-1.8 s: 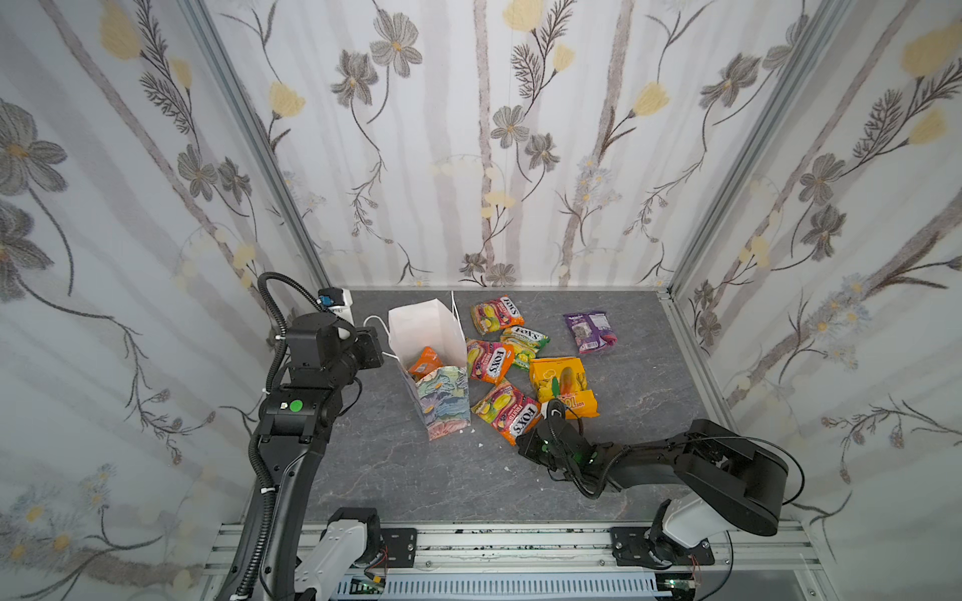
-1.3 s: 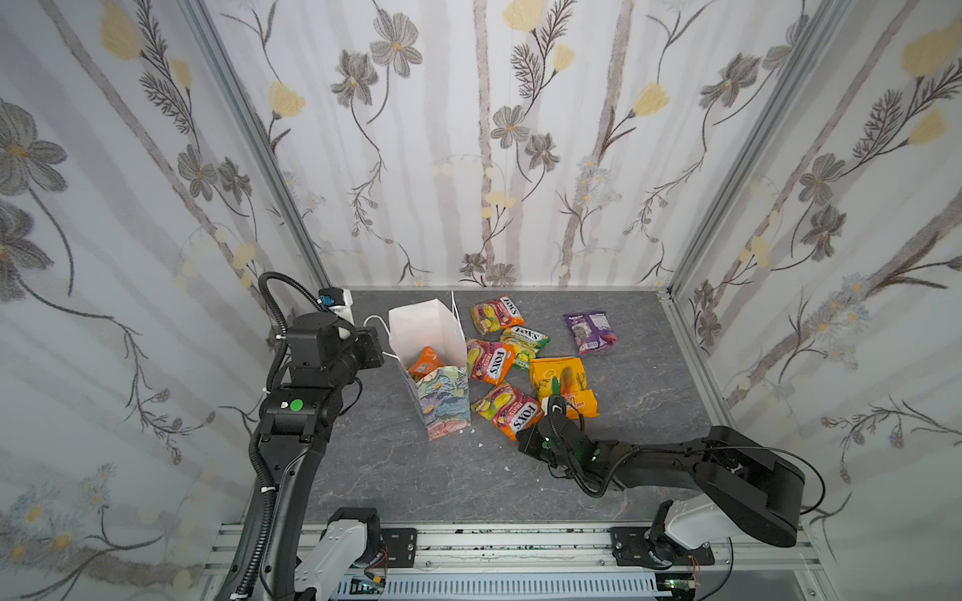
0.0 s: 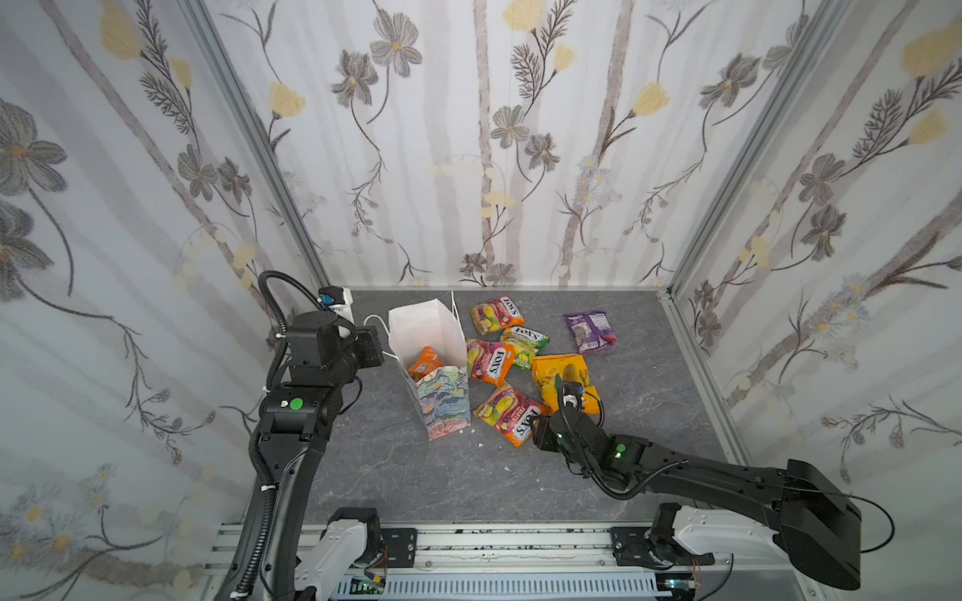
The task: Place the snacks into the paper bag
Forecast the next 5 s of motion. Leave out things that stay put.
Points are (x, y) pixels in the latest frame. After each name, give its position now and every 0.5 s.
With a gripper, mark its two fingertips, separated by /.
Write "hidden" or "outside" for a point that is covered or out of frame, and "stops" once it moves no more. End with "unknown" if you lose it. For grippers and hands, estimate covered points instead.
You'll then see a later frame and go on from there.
orange and pink Fox's candy packet: (511, 413) (511, 413) (511, 413) (511, 413) (511, 414) (514, 412) (517, 402) (514, 386) (507, 373) (482, 364) (454, 357)
robot's right gripper: (530, 421)/(546, 423) (516, 439)/(535, 445) (515, 443)/(530, 449) (515, 441)/(527, 447) (518, 442)/(521, 444) (517, 437)/(517, 437) (523, 413)/(523, 413) (520, 385)/(520, 385) (515, 376)/(515, 376) (496, 355)/(496, 355) (467, 347)/(467, 346)

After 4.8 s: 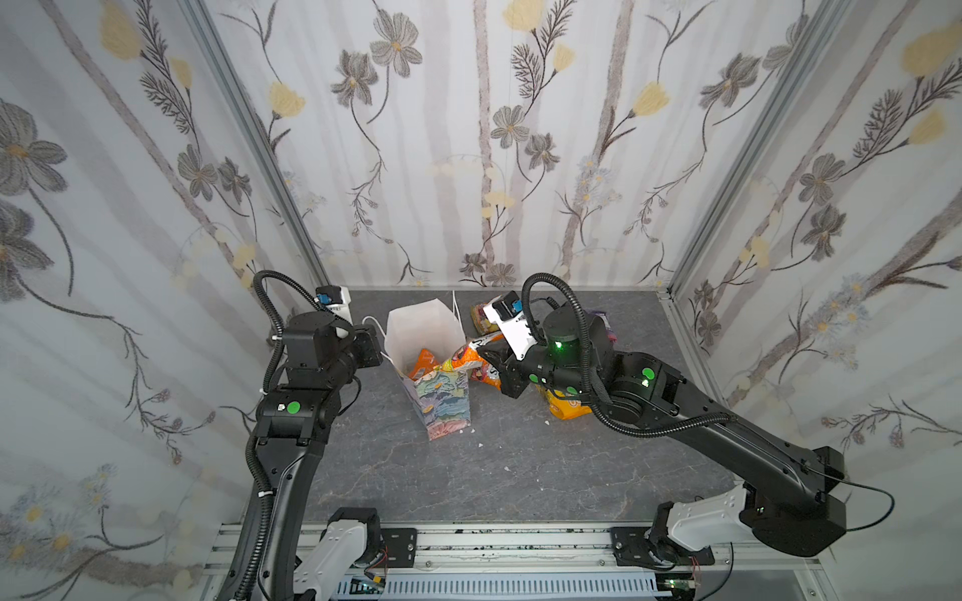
orange and pink Fox's candy packet: (467, 359) (434, 353) (421, 340) (421, 337) (433, 347) (443, 362) stops
robot's right gripper: (478, 350)/(479, 350) (444, 343)/(444, 343) (425, 326)/(425, 325) (424, 324)/(425, 324) (437, 329)/(438, 329) (454, 338)/(454, 338) (455, 339)/(455, 339) (455, 338)/(456, 333) (452, 336)/(456, 327) (450, 325)/(456, 315) (505, 331)/(527, 312)

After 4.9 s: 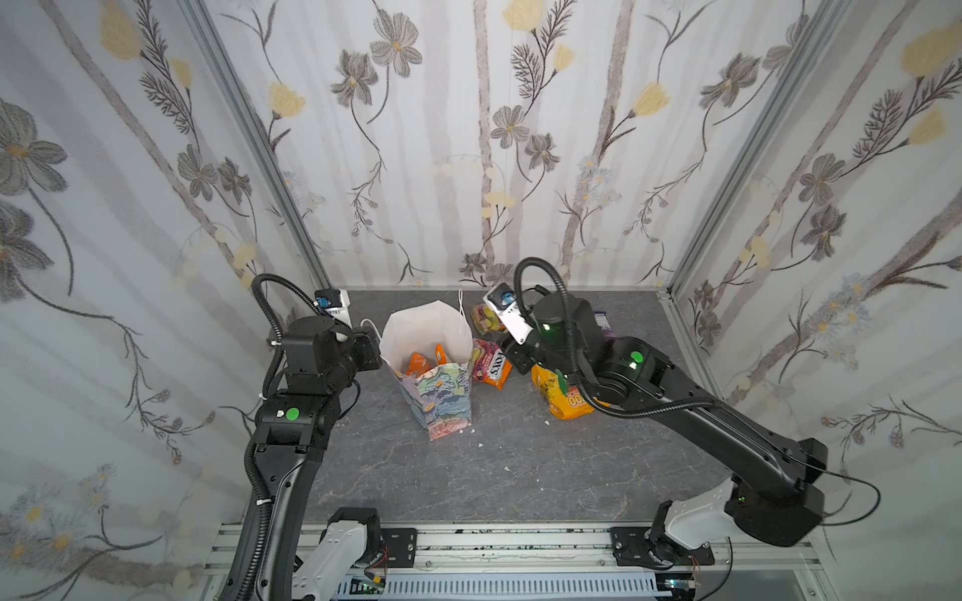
robot's right gripper: (491, 332)/(507, 316) (543, 360)/(574, 349) (558, 416)/(588, 416) (546, 424)/(573, 428) (558, 426)/(586, 434) (562, 420)/(589, 430) (561, 416)/(587, 426) (562, 412)/(584, 422) (576, 414)/(587, 420) (588, 411)/(589, 411) (596, 386)/(596, 386)

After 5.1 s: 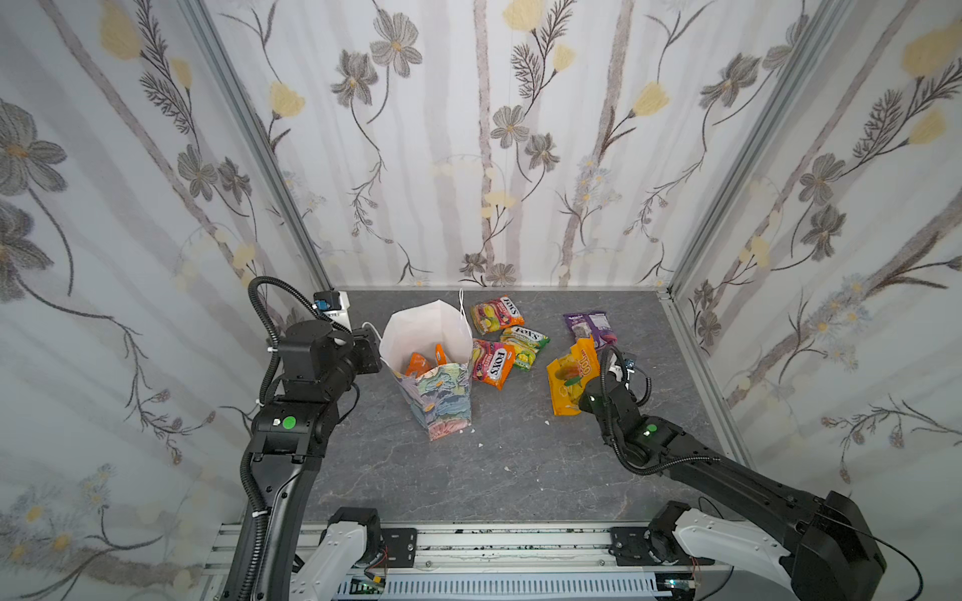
yellow mango candy pouch: (573, 377) (583, 394) (591, 416) (610, 446) (612, 449) (570, 421) stops
robot's right gripper: (598, 381)/(598, 381) (603, 356)/(604, 356) (583, 352)/(605, 356) (603, 418)/(627, 431) (587, 416)/(612, 427) (528, 384)/(551, 387) (599, 384)/(619, 393) (602, 398)/(617, 404) (597, 399)/(610, 404) (596, 402)/(603, 404) (598, 399)/(599, 399)

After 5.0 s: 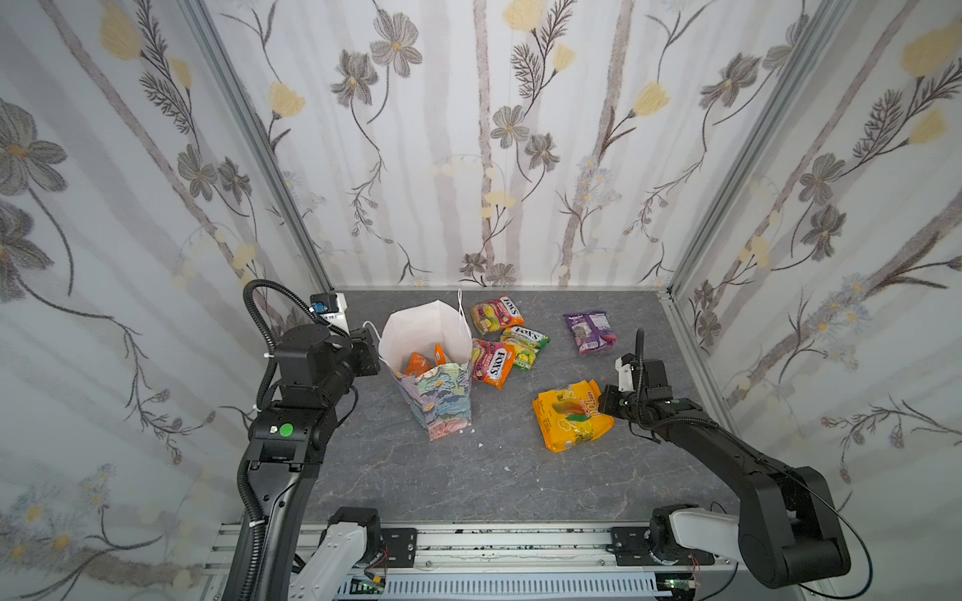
yellow mango candy pouch: (573, 416) (580, 411) (587, 406) (590, 404) (588, 406) (589, 407) (588, 407) (576, 396) (555, 374) (536, 350) (516, 327)
robot's right gripper: (598, 399)/(599, 399) (593, 384)/(593, 384) (582, 366)/(582, 366) (571, 354)/(588, 355) (570, 377)/(597, 372) (571, 378)/(585, 374) (576, 374)/(577, 374) (578, 369)/(578, 369) (565, 348)/(565, 348) (546, 320)/(547, 320) (524, 293)/(525, 293)

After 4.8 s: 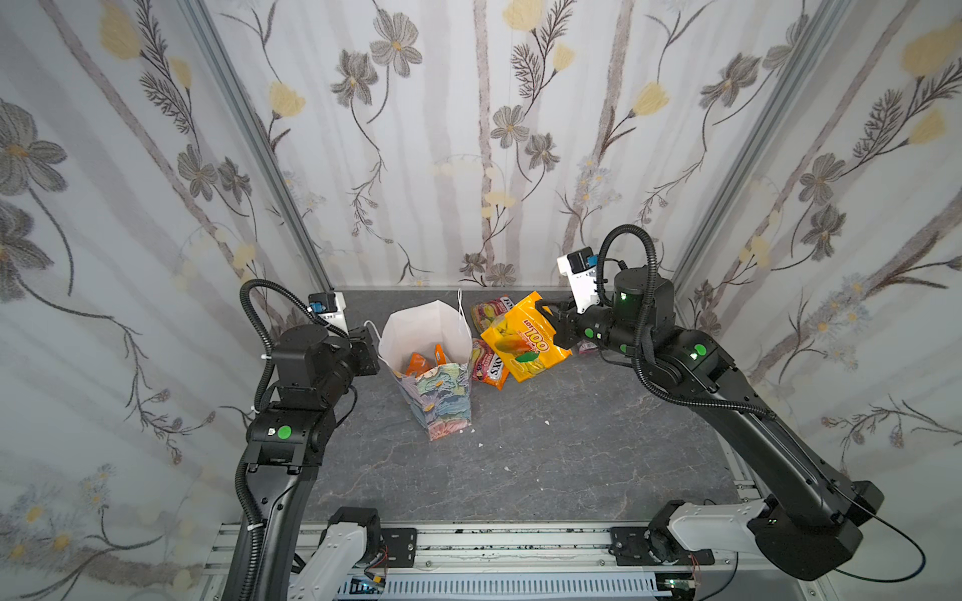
yellow mango candy pouch: (526, 337) (498, 316) (466, 308) (440, 311) (433, 319) (438, 328) (443, 342) (446, 353) (445, 356) (448, 350) (449, 349)
robot's right gripper: (536, 305)/(536, 305) (512, 274)/(512, 274) (475, 268)/(475, 268) (441, 267)/(441, 267) (429, 278)/(429, 278) (430, 288)/(430, 288) (437, 299)/(438, 299) (446, 300)/(446, 300) (431, 300)/(445, 295) (448, 284)/(484, 273) (475, 307)/(507, 298)

